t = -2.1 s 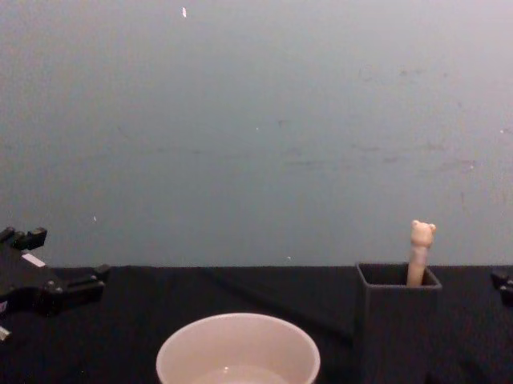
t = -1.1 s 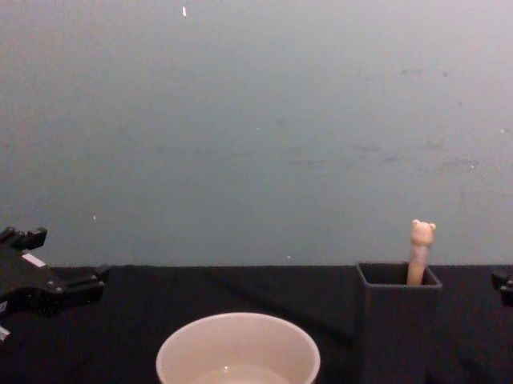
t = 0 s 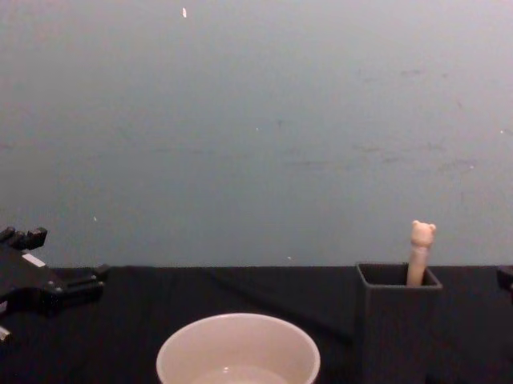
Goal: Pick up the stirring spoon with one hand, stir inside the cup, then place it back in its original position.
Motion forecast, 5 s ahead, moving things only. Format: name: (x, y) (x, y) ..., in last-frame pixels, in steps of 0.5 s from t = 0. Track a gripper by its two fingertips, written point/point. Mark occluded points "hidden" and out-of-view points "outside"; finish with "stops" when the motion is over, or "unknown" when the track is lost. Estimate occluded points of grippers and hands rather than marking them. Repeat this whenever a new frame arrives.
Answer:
metal spoon with bear-shaped beige handle: (411, 294) (411, 294) (411, 294) (411, 294) (411, 294) (411, 294) (411, 294) (412, 294) (415, 294) (415, 294) (417, 267)
robot's right gripper: (507, 276)/outside (478, 282)/outside (432, 255)/(485, 227) (403, 247)/(452, 229) (395, 252)/(443, 237) (395, 252)/(443, 237) (395, 252)/(443, 237) (400, 249)/(435, 239) (414, 246)/(427, 243) stops

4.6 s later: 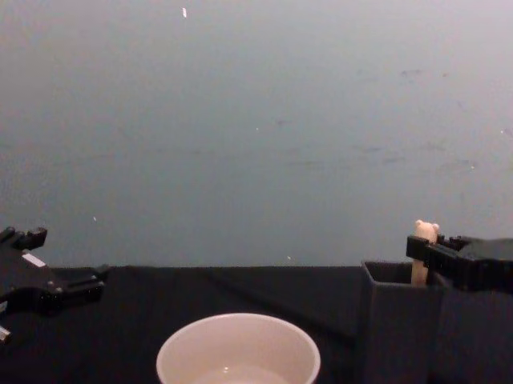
metal spoon with bear-shaped beige handle: (415, 294) (418, 260) (420, 226) (416, 190) (378, 158) (312, 196) (273, 264) (239, 308) (221, 312) (250, 297) (268, 308)
robot's right gripper: (416, 246)/(426, 243) (416, 241)/(426, 239) (428, 194)/(438, 193) (436, 116)/(446, 116) (396, 85)/(406, 86) (314, 128)/(324, 127) (268, 206)/(278, 201) (226, 254)/(236, 247) (209, 250)/(219, 244) (248, 228)/(257, 224) (269, 241)/(279, 235)

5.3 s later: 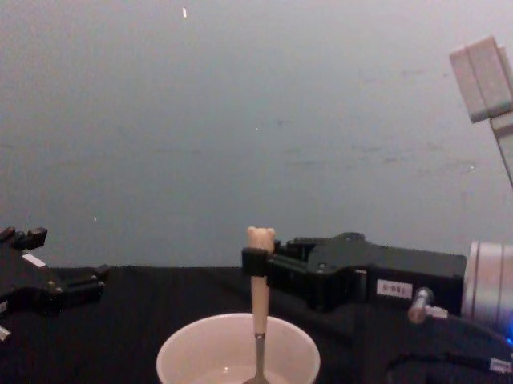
metal spoon with bear-shaped beige handle: (260, 322) (212, 328) (222, 319) (263, 307) (265, 326) (225, 322) (222, 312) (263, 302) (261, 315) (237, 320) (227, 312)
robot's right gripper: (251, 259)/(260, 252) (203, 265)/(214, 258) (206, 247)/(217, 242) (256, 240)/(265, 236) (263, 262)/(272, 256) (218, 259)/(228, 254) (213, 250)/(224, 245) (251, 240)/(261, 235) (257, 251)/(268, 245) (223, 260)/(233, 254) (208, 253)/(219, 249)

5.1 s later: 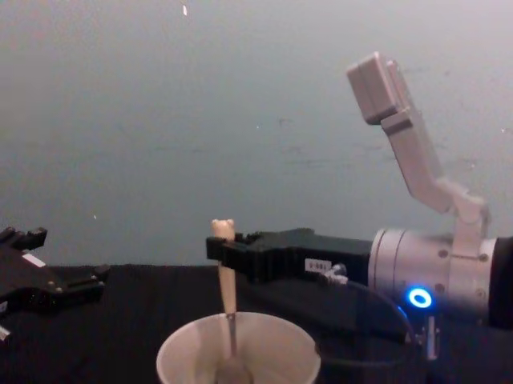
metal spoon with bear-shaped beige handle: (229, 310) (257, 305) (248, 308) (251, 301) (271, 271) (327, 198) (381, 160) (410, 177) (413, 217) (407, 255) (402, 285)
robot's right gripper: (216, 248)/(227, 244) (253, 247)/(264, 244) (244, 245)/(255, 242) (246, 237)/(257, 235) (275, 203)/(285, 202) (342, 132)/(352, 134) (401, 94)/(411, 98) (431, 109)/(441, 111) (429, 149)/(440, 151) (415, 205)/(426, 205) (409, 230)/(419, 230)

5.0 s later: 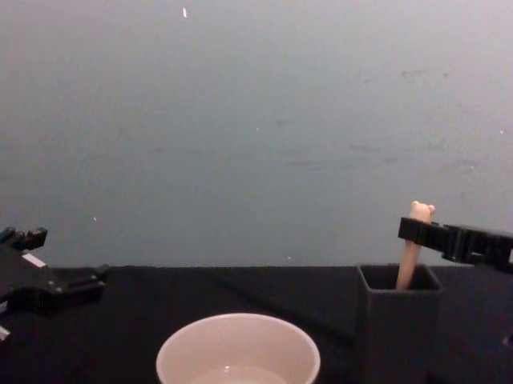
metal spoon with bear-shaped beige handle: (402, 285) (403, 286) (410, 294) stops
robot's right gripper: (409, 230)/(419, 230) (409, 231)/(420, 232) (403, 230)/(423, 231) (389, 230)/(434, 232) (428, 159)/(496, 151) (464, 267)/outside (466, 298)/outside stops

